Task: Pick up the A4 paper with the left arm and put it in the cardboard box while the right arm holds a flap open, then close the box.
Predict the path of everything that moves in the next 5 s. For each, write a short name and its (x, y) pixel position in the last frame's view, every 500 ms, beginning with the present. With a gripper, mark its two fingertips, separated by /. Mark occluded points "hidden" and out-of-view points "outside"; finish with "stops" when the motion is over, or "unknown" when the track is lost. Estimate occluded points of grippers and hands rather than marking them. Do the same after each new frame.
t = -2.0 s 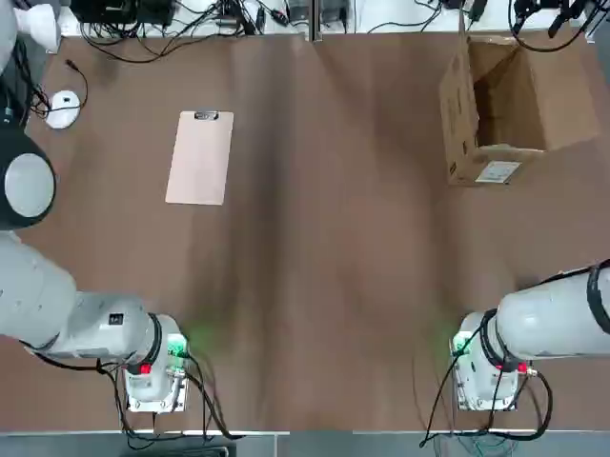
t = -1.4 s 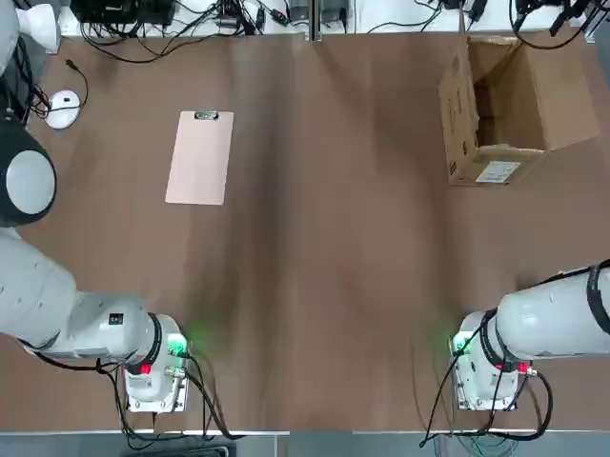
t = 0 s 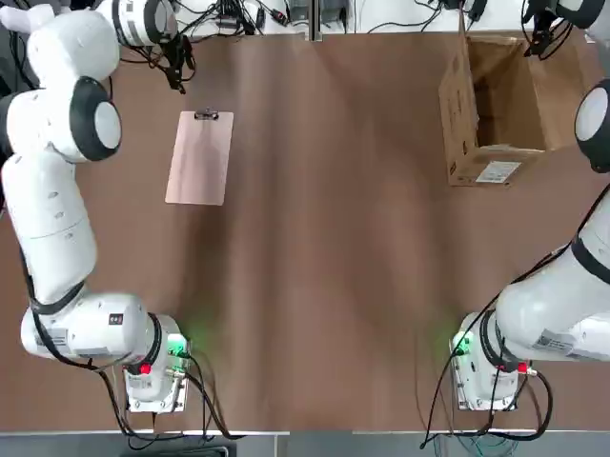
pink clipboard: (200, 157) (200, 157) (200, 157) (200, 157) (200, 157) (200, 155) (200, 154) (199, 152) (194, 142) (176, 122) (157, 104)
brown cardboard box: (507, 110) (507, 110) (507, 110) (507, 111) (507, 113) (499, 113) (462, 109) (426, 105) (390, 102) (359, 103) (343, 112)
left gripper: (182, 93)/(193, 73) (198, 108)/(205, 90) (200, 120)/(207, 104) (202, 125)/(209, 112) (204, 122)/(209, 115) (206, 118)/(210, 114) (206, 116)/(210, 112) (207, 114)/(210, 111) (202, 102)/(206, 100) (186, 77)/(191, 75) (173, 57)/(178, 55)
right gripper: (525, 56)/(538, 53) (522, 58)/(534, 56) (518, 63)/(528, 63) (516, 63)/(525, 63) (516, 55)/(523, 56) (508, 53)/(513, 54) (476, 47)/(481, 48) (444, 41)/(448, 42) (413, 38)/(416, 39) (389, 41)/(393, 42) (370, 53)/(374, 54)

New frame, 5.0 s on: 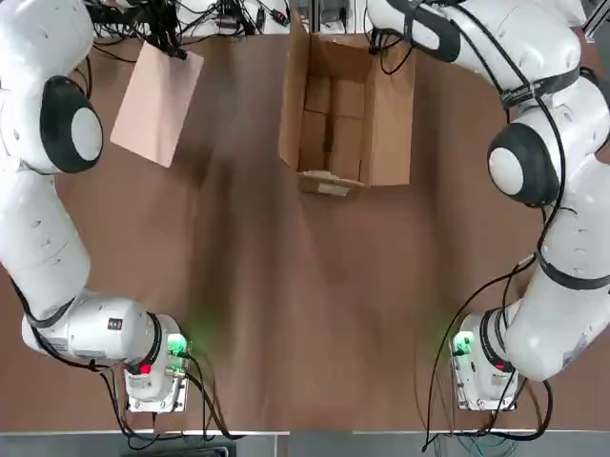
pink clipboard: (157, 104) (139, 94) (136, 91) (164, 87) (192, 84) (218, 80) (241, 72) (269, 61) (299, 54) (315, 51) (322, 55)
brown cardboard box: (343, 112) (336, 122) (335, 126) stops
left gripper: (173, 57)/(178, 55) (162, 48)/(167, 46) (164, 41)/(169, 39) (186, 32)/(191, 30) (207, 25)/(212, 23) (225, 17)/(230, 15) outside outside outside outside outside
right gripper: (370, 53)/(374, 54) (365, 67)/(369, 68) (363, 73)/(367, 74) (360, 79)/(365, 80) (358, 82)/(366, 83) (360, 68)/(374, 68) (399, 38)/(419, 35) outside outside outside outside

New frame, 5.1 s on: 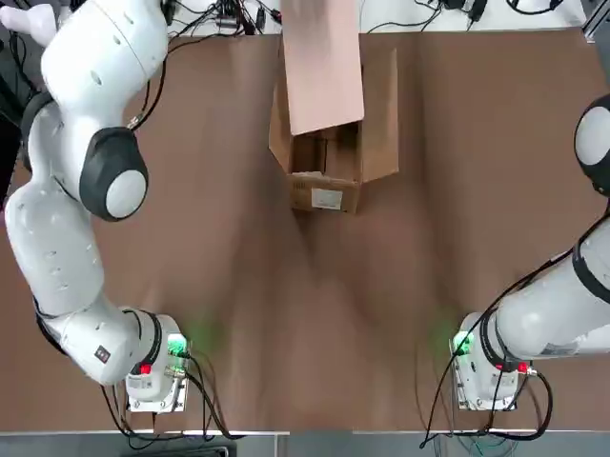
pink clipboard: (323, 56) (323, 74) (324, 86) (326, 98) (327, 109) (328, 117) (328, 123) (327, 127) (325, 141) (324, 151) (324, 154)
left gripper: outside (315, 12)/(319, 10) (320, 27)/(325, 25) (323, 41)/(328, 39) (326, 56)/(331, 53) (327, 66)/(332, 63) (328, 73)/(333, 70) (327, 80)/(332, 77) (323, 90)/(331, 77) (303, 79)/(312, 65) (274, 55)/(283, 49)

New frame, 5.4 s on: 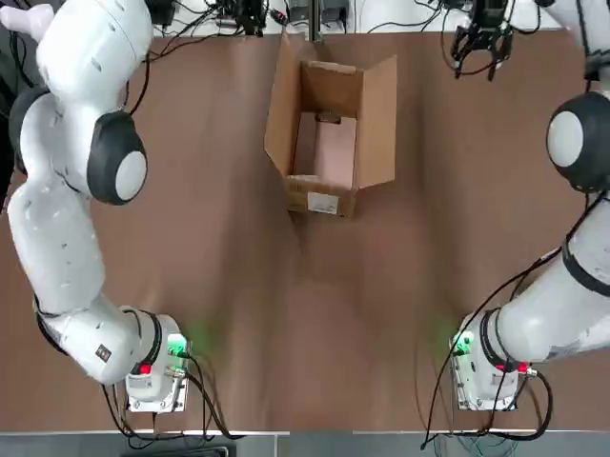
left gripper: (250, 35)/(260, 36) (275, 48)/(282, 47) (300, 60)/(304, 59) (313, 89)/(316, 87) (313, 89)/(316, 87) (287, 47)/(292, 46) outside outside outside outside outside
right gripper: (457, 78)/(490, 81) (439, 87)/(463, 90) (421, 95)/(435, 100) (403, 112)/(407, 113) (394, 107)/(398, 108) (372, 107)/(375, 108) (348, 119)/(351, 120) (343, 125)/(347, 126) (348, 118)/(352, 119) (356, 103)/(360, 104) (364, 88)/(368, 89)

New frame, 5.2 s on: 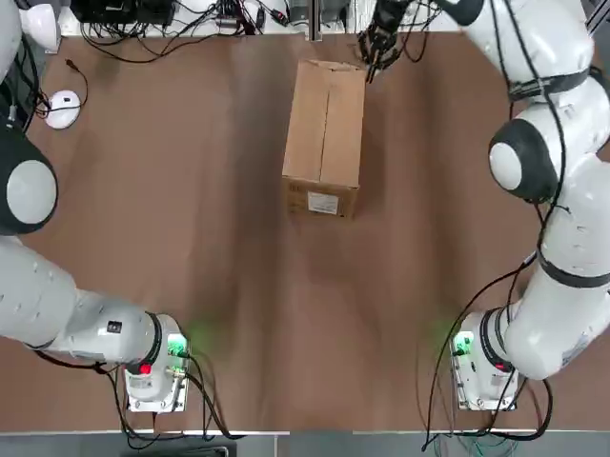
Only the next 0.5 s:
right gripper: (367, 82)/(371, 83) (436, 38)/(448, 42)

